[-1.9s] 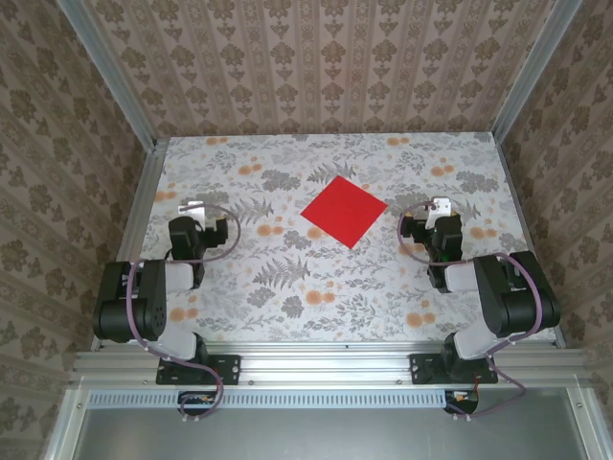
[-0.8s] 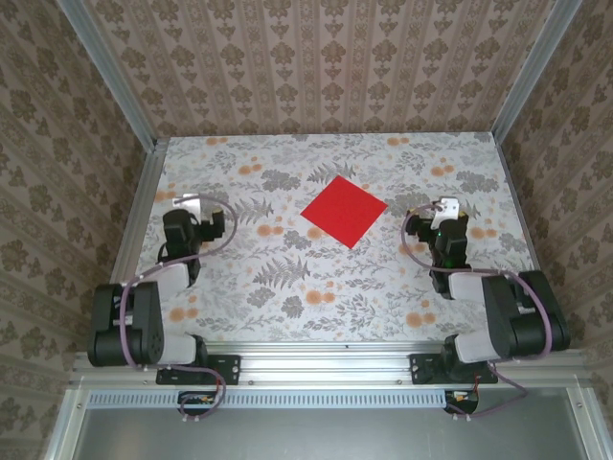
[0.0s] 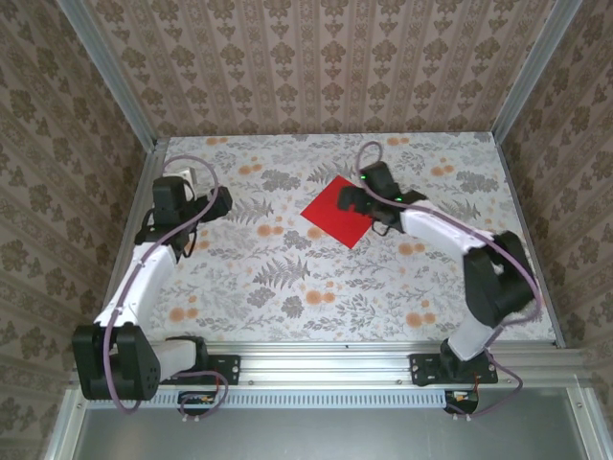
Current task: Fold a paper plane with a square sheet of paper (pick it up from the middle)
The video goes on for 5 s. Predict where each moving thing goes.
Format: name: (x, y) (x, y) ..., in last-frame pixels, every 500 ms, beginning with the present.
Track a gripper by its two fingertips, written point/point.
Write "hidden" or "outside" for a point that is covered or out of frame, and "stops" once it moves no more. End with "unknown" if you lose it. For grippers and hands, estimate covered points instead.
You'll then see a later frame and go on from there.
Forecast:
red paper sheet: (344, 211) (344, 211) (342, 224) (344, 233) (345, 242) (345, 244) stops
robot's left gripper: (191, 204)/(222, 194) (203, 216)/(233, 205) (211, 218)/(240, 207) (221, 225)/(248, 214) (221, 228)/(249, 216) (222, 232)/(250, 220) (223, 234)/(251, 222) (227, 234)/(255, 222) stops
robot's right gripper: (346, 198)/(378, 205) (306, 208)/(332, 214) (302, 234)/(327, 235) (332, 252)/(366, 249) (327, 241)/(359, 242) (330, 243)/(362, 246) (335, 244)/(358, 246) (331, 244)/(361, 246) (324, 230)/(355, 232) (328, 225)/(359, 228) (328, 230)/(359, 234)

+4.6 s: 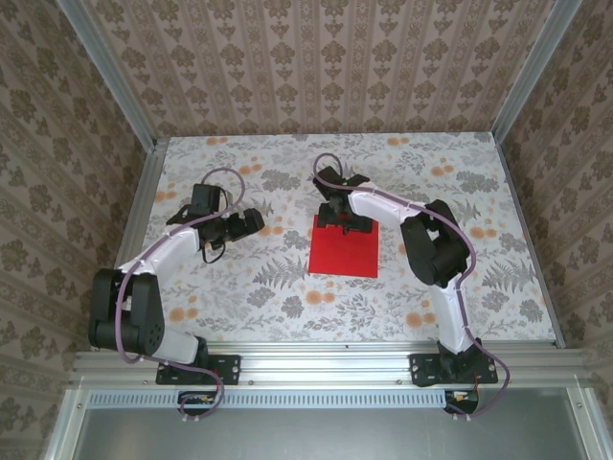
red paper sheet: (344, 245) (341, 248) (339, 250) (319, 245) (317, 246) (322, 252) stops
robot's left gripper: (231, 236)/(258, 224) (232, 237)/(259, 225) (242, 239)/(265, 226) (263, 238)/(276, 229) (286, 245)/(296, 239) (309, 246)/(314, 245) (314, 254)/(315, 254) (314, 256)/(315, 255) (314, 255)/(315, 254) (311, 246)/(319, 243) (292, 236)/(301, 232)
robot's right gripper: (329, 223)/(361, 227) (329, 230)/(359, 234) (333, 233)/(349, 235) (314, 216)/(321, 220) (322, 230)/(328, 234) (325, 237)/(332, 240) (324, 235)/(333, 240) (323, 237)/(338, 242) (325, 247)/(341, 251) (329, 250)/(341, 252) (331, 249)/(342, 252)

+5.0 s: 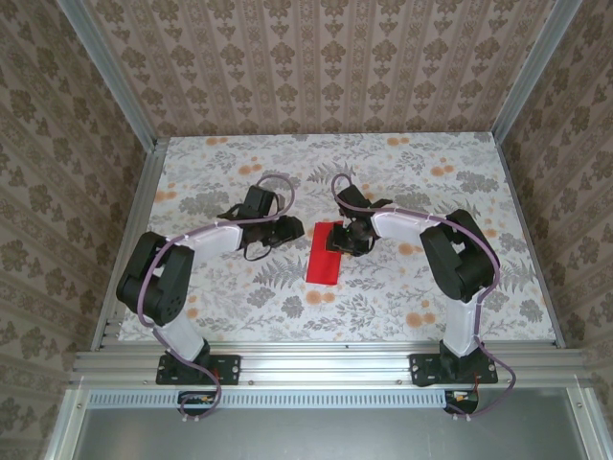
robot's left gripper: (291, 236)/(301, 232) (286, 239)/(296, 235) (286, 240)/(296, 236) (296, 242)/(303, 238) (313, 251)/(316, 250) (313, 255)/(315, 255) stops
robot's right gripper: (331, 249)/(342, 252) (330, 250)/(343, 252) (330, 250)/(343, 253) (330, 250)/(343, 253) (329, 251)/(342, 253) (329, 251)/(342, 253) (332, 245)/(346, 248) (323, 251)/(328, 252) (331, 255)/(335, 256) (328, 256)/(333, 258) (327, 264)/(332, 265)

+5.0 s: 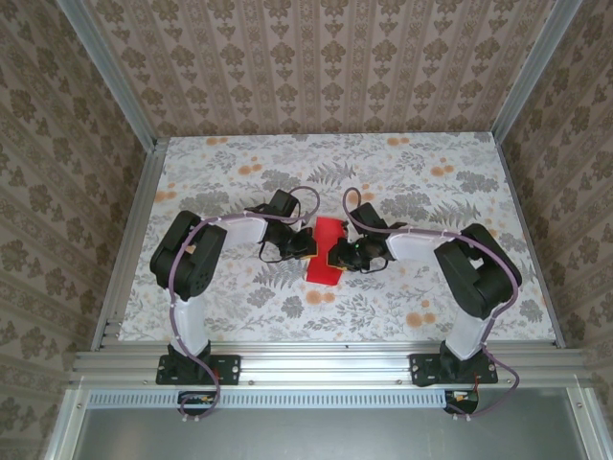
red paper sheet: (328, 251) (328, 251) (328, 251) (329, 251) (329, 251) (329, 251) (329, 253) (329, 253) (327, 253) (324, 254) (316, 264)
robot's left gripper: (315, 255)/(315, 255) (315, 255)/(315, 255) (315, 255)/(315, 255) (315, 255)/(315, 255) (315, 255)/(315, 255) (315, 256)/(315, 256) (315, 256)/(315, 256) (315, 256)/(315, 256) (313, 255)/(314, 255) (307, 254)/(308, 253) (308, 233)/(316, 229)
robot's right gripper: (328, 264)/(333, 266) (326, 277)/(330, 279) (329, 281)/(333, 283) (329, 246)/(333, 248) (334, 240)/(338, 242) (335, 228)/(339, 230) (338, 227)/(342, 229) (341, 225)/(345, 227) (338, 226)/(343, 229) (329, 259)/(333, 260) (321, 271)/(324, 271)

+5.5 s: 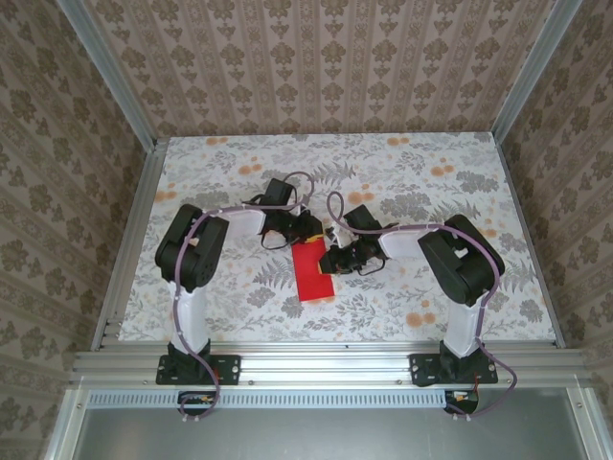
robot's left gripper: (320, 236)/(323, 234) (322, 240)/(323, 239) (321, 240)/(322, 239) (322, 239)/(324, 237) (322, 239)/(324, 238) (322, 240)/(322, 240) (322, 240)/(322, 240) (322, 240)/(323, 239) (310, 216)/(319, 211) (265, 244)/(278, 235) (276, 268)/(290, 258)
robot's right gripper: (318, 272)/(322, 272) (318, 269)/(321, 270) (320, 252)/(321, 253) (320, 254)/(321, 255) (319, 254)/(321, 254) (319, 264)/(321, 265) (320, 281)/(322, 282) (325, 297)/(328, 298) (316, 252)/(322, 253) (305, 245)/(313, 245) (312, 238)/(320, 241)

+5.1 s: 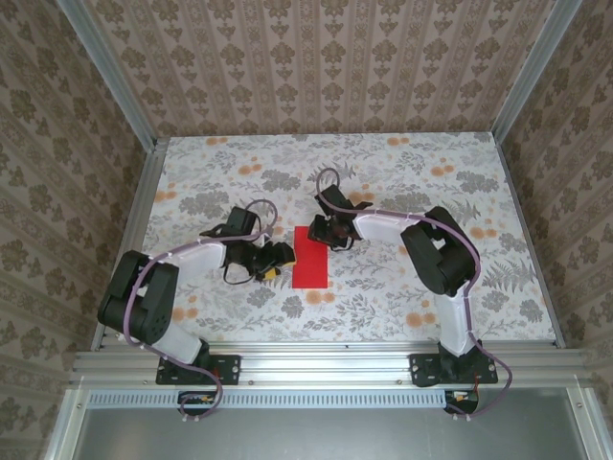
robot's left gripper: (279, 272)/(294, 262) (281, 284)/(298, 274) (278, 283)/(297, 275) (278, 281)/(297, 272) (287, 278)/(304, 269) (290, 279)/(307, 270) (294, 276)/(312, 268) (294, 265)/(307, 258) (295, 260)/(303, 256) stops
robot's right gripper: (314, 237)/(322, 240) (317, 233)/(325, 238) (318, 232)/(325, 236) (319, 225)/(327, 228) stops

